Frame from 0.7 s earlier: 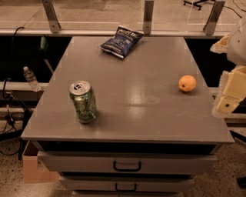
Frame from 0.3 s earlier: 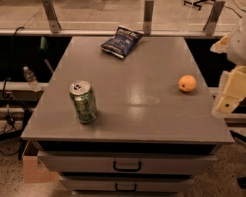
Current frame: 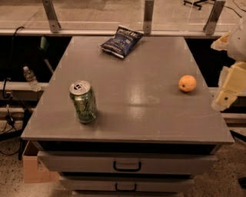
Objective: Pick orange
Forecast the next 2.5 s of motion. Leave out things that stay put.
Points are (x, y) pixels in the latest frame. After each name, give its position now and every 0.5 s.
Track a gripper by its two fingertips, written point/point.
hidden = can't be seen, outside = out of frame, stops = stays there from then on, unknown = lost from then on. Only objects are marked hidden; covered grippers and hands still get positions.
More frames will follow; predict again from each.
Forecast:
orange: (187, 83) (187, 83) (187, 83) (187, 83) (186, 82) (185, 79)
robot gripper: (212, 47)/(217, 108) (210, 47)/(212, 99) (203, 54)/(203, 97) (198, 61)/(197, 100) (193, 67)/(191, 96) (187, 71)/(186, 90)

